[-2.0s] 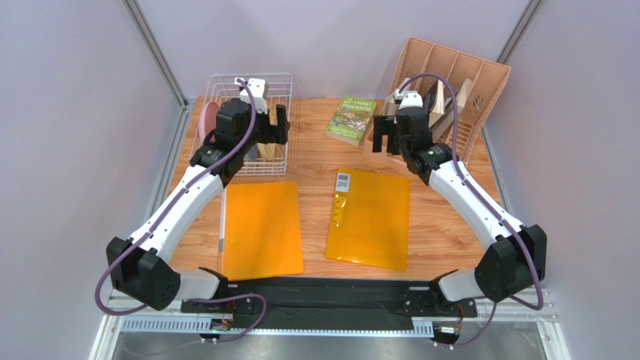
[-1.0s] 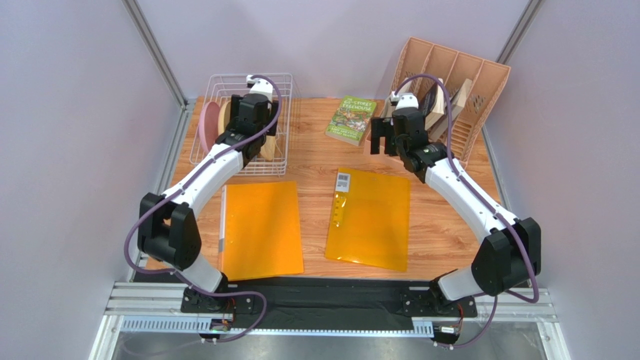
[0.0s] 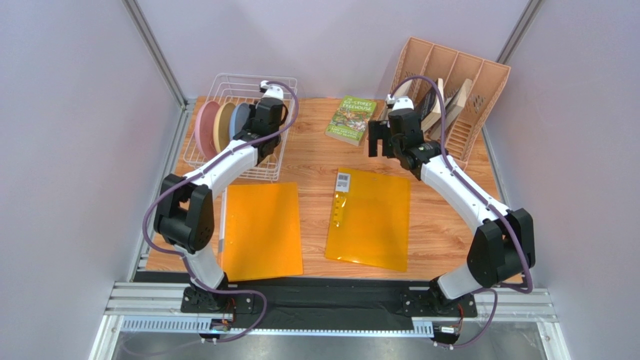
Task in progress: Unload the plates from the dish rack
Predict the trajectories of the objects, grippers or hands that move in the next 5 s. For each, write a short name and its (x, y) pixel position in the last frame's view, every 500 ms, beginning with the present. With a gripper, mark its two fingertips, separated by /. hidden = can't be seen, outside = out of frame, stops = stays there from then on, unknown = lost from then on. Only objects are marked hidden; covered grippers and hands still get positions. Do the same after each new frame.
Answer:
cream yellow plate: (263, 131) (263, 122) (284, 111) (325, 160) (340, 157) (369, 169) (419, 196) (440, 214) (446, 205) (440, 193) (438, 201)
robot's left gripper: (251, 122)/(251, 122) (254, 115)/(254, 115) (258, 102)/(258, 102) (301, 150)/(301, 150) (311, 148)/(311, 148) (305, 151)/(320, 152) (298, 152)/(314, 155) (297, 157)/(313, 160) stops
robot's right gripper: (374, 146)/(404, 144) (374, 146)/(404, 144) (375, 145)/(405, 144) (368, 162)/(395, 162) (358, 167)/(381, 167) (396, 178)/(397, 178) (445, 222)/(446, 223) (457, 238)/(458, 239) (458, 227)/(459, 227) (456, 212)/(456, 212) (457, 220)/(459, 222)

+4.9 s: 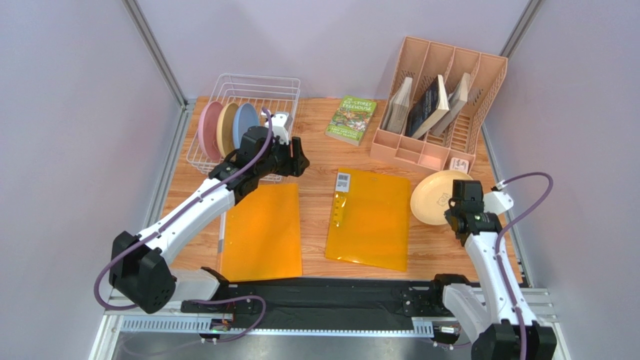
cream yellow plate: (442, 198) (427, 209) (434, 214) stops
robot's left gripper: (294, 160)/(309, 163) (294, 161)/(310, 164) (289, 158)/(305, 161) (273, 155)/(291, 156) (255, 146)/(273, 144) (257, 148)/(275, 146) (249, 147)/(267, 145) (238, 140)/(256, 138) (231, 128)/(249, 126) (231, 134)/(237, 133) (227, 131)/(227, 131)
robot's right gripper: (457, 218)/(458, 219) (446, 230)/(450, 235) (448, 210)/(458, 221) (413, 184)/(429, 192) (390, 181)/(405, 186) (364, 204)/(379, 206) (349, 200)/(364, 202) (346, 197)/(361, 197) (346, 195)/(362, 195) (349, 194)/(365, 193) (354, 191)/(371, 190)

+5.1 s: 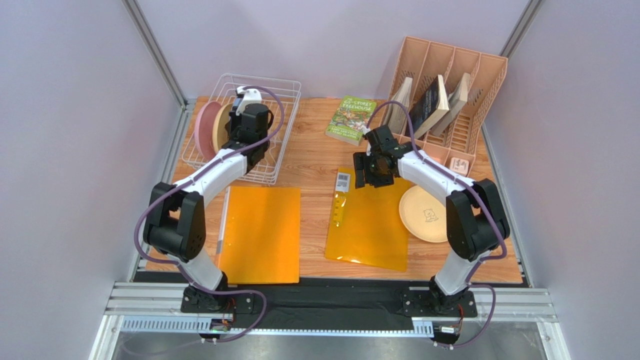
blue plate: (244, 125) (273, 102) (315, 130) (342, 145) (392, 153) (435, 201) (438, 209) (431, 211) stops
robot's left gripper: (229, 126)/(229, 126) (246, 109)/(246, 109) (288, 132)/(288, 132) (307, 147)/(307, 147) (298, 147)/(320, 147) (289, 148)/(313, 150) (286, 147)/(310, 149) (281, 146)/(307, 148) (233, 132)/(261, 129) (214, 129)/(241, 127) (226, 134)/(232, 133)
robot's right gripper: (357, 187)/(375, 186) (365, 173)/(386, 172) (354, 152)/(375, 152) (358, 152)/(361, 152) (420, 172)/(420, 172) (451, 227)/(451, 228) (450, 229)/(453, 233) (443, 219)/(452, 229) (415, 166)/(432, 174) (398, 165)/(415, 172) (394, 164)/(410, 170)

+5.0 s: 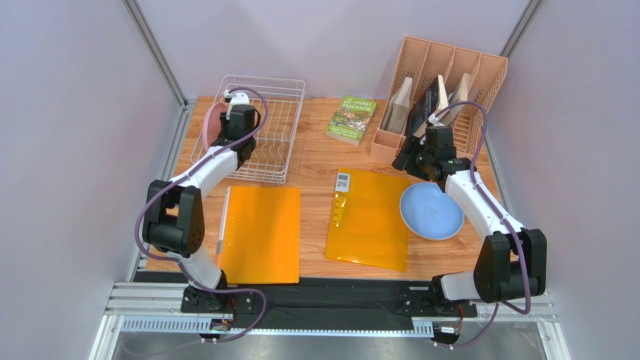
blue plate: (432, 211) (432, 211) (432, 211) (432, 211) (432, 211) (432, 211) (432, 211) (432, 211) (431, 210) (428, 204) (427, 198)
cream yellow plate: hidden hidden (249, 111) (310, 117) (341, 140) (356, 152) (403, 168) (432, 201) (431, 206) (429, 201) (428, 197)
robot's left gripper: (225, 134)/(233, 133) (229, 127)/(230, 127) (233, 110)/(234, 110) (289, 122)/(289, 122) (324, 148)/(324, 148) (330, 153)/(331, 153) (300, 148)/(325, 152) (266, 131)/(296, 136) (255, 130)/(285, 133) (245, 130)/(275, 130) (235, 131)/(263, 130)
robot's right gripper: (394, 163)/(410, 170) (393, 164)/(409, 170) (394, 161)/(411, 166) (391, 165)/(409, 170) (378, 155)/(394, 160) (376, 159)/(376, 159) (426, 185)/(426, 185) (450, 223)/(450, 224) (449, 222)/(454, 229) (437, 213)/(450, 226) (441, 181)/(456, 194)

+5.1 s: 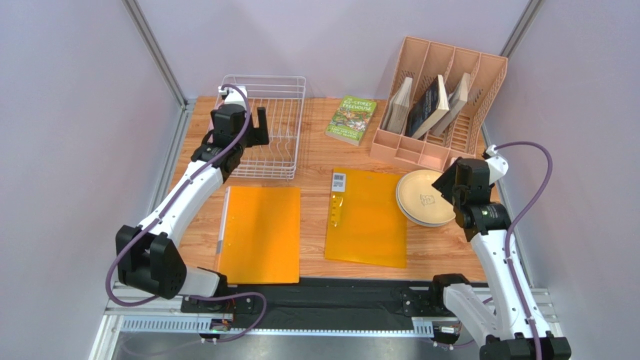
pink plate: hidden hidden hidden hidden (233, 106) (289, 110) (332, 139) (357, 147) (405, 164) (434, 189) (427, 193)
robot's left gripper: (234, 131)/(262, 129) (207, 125)/(235, 120) (208, 131)/(217, 130) (213, 128)/(213, 128) (209, 111)/(210, 111) (275, 122)/(276, 122) (312, 141)/(313, 141) (318, 147)/(324, 146) (284, 140)/(310, 141) (252, 135)/(281, 137) (251, 135)/(280, 137)
robot's right gripper: (441, 179)/(457, 192) (417, 168)/(434, 177) (405, 164)/(421, 171) (404, 163)/(421, 171) (405, 162)/(422, 169) (385, 153)/(401, 158) (365, 148)/(379, 152) (365, 151)/(365, 151) (433, 180)/(434, 181) (450, 211)/(451, 211) (439, 201)/(451, 214)

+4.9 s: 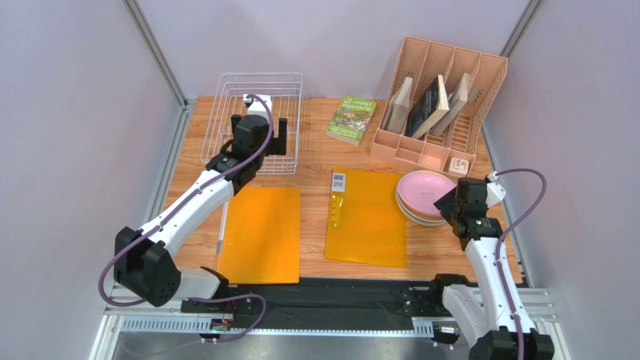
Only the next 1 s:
robot's right gripper: (441, 202)/(451, 214) (440, 178)/(458, 192) (435, 162)/(456, 176)

